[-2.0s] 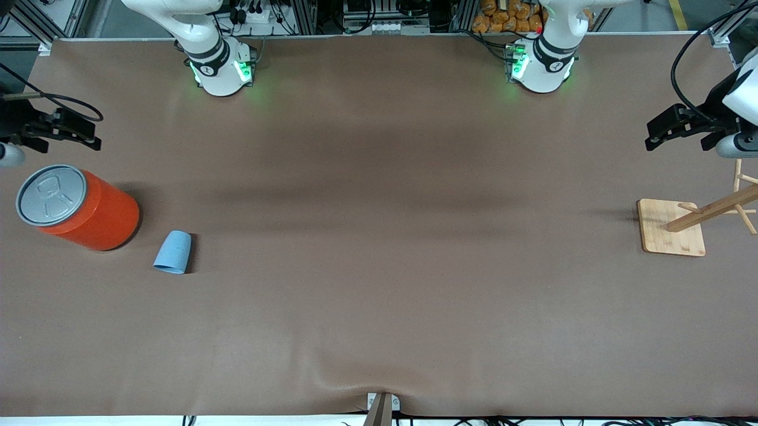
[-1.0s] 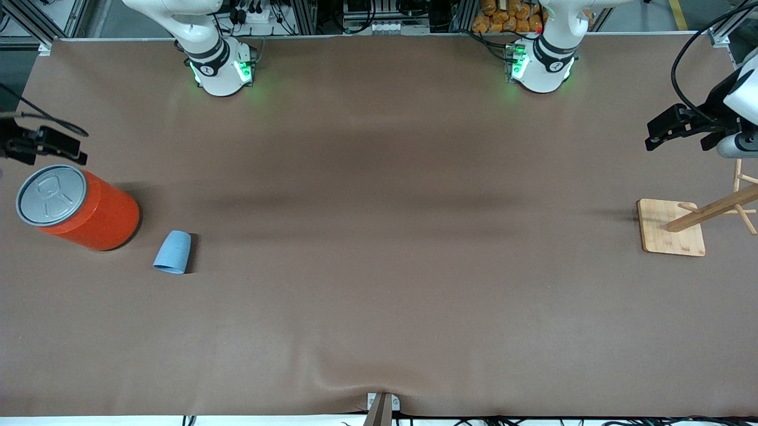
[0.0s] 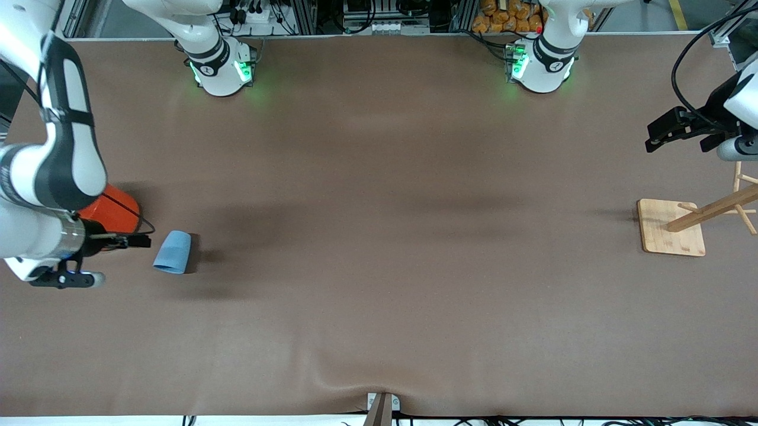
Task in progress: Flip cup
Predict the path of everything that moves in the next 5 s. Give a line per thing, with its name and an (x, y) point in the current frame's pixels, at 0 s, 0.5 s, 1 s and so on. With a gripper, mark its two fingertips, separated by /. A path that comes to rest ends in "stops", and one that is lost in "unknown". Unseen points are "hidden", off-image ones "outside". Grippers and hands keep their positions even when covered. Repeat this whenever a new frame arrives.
light blue cup: (173, 252) (173, 252) (176, 252) (187, 255) (236, 261) (309, 251) (342, 238) (361, 233) stops
robot's left gripper: (652, 146)/(703, 145) (650, 148)/(701, 147) (650, 148)/(701, 147) (650, 148)/(701, 147) (650, 148)/(702, 147) (647, 149)/(698, 148) (645, 149)/(694, 149) (643, 150)/(692, 150) (642, 151)/(691, 151) (613, 146)/(654, 151) (536, 178)/(563, 184)
robot's right gripper: (111, 242)/(147, 243) (152, 248)/(183, 249) (161, 255)/(191, 255) (167, 263)/(192, 255) (205, 276)/(224, 252) (308, 263)/(315, 236) (366, 239)/(364, 215) (363, 245)/(359, 217) (355, 242)/(357, 212) (301, 235)/(319, 205) (182, 242)/(218, 217)

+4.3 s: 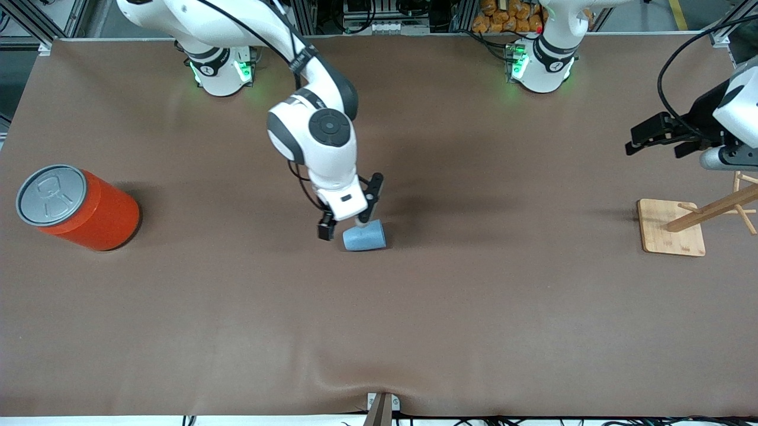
robot's left gripper: (630, 149)/(675, 151) (562, 163)/(591, 171) (491, 189)/(514, 193) (435, 209)/(454, 209) (406, 218)/(418, 219) (390, 227)/(400, 224) (376, 235)/(387, 232) (372, 233)/(383, 229) (361, 233)/(369, 230) (367, 238)/(368, 237) (369, 244)/(370, 244)
robot's right gripper: (328, 235)/(340, 205) (223, 243)/(253, 215) (103, 228)/(150, 210) (67, 189)/(116, 187) (45, 169)/(92, 171) (34, 152)/(84, 153) (39, 146)/(90, 144) (44, 143)/(92, 143) stops

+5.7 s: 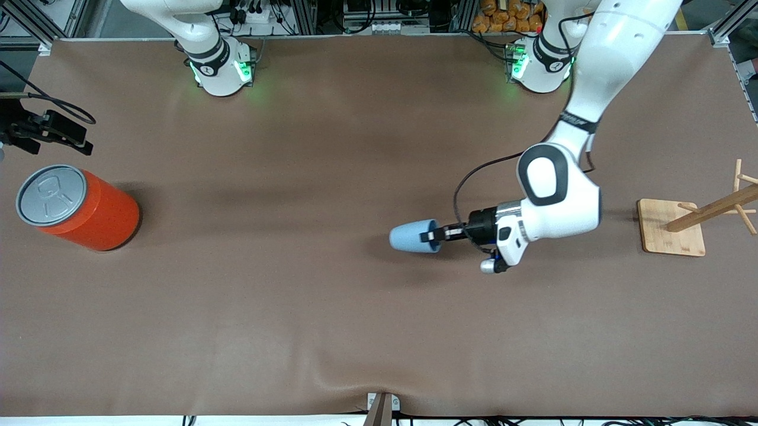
light blue cup: (415, 237) (503, 230) (536, 221) (547, 217) stops
robot's left gripper: (422, 238)/(423, 238) (504, 228)/(505, 228) (540, 210)/(541, 210) (536, 213)/(537, 213) (539, 216)/(548, 216) (529, 217)/(562, 218) (546, 212)/(584, 213) (569, 211)/(613, 210) (582, 215)/(627, 214) (631, 190)/(680, 188) (665, 156)/(718, 153)

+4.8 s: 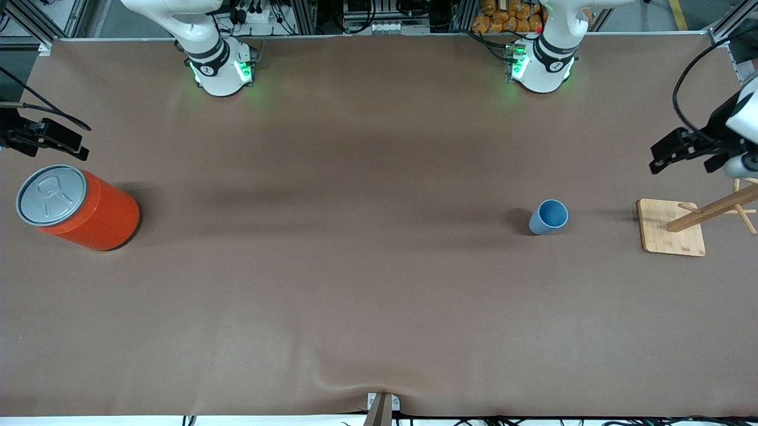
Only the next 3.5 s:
robot's left gripper: (657, 168)/(708, 166) (670, 152)/(724, 149) (675, 137)/(729, 134) (671, 138)/(724, 134) (671, 138)/(724, 135) (669, 139)/(722, 135) stops

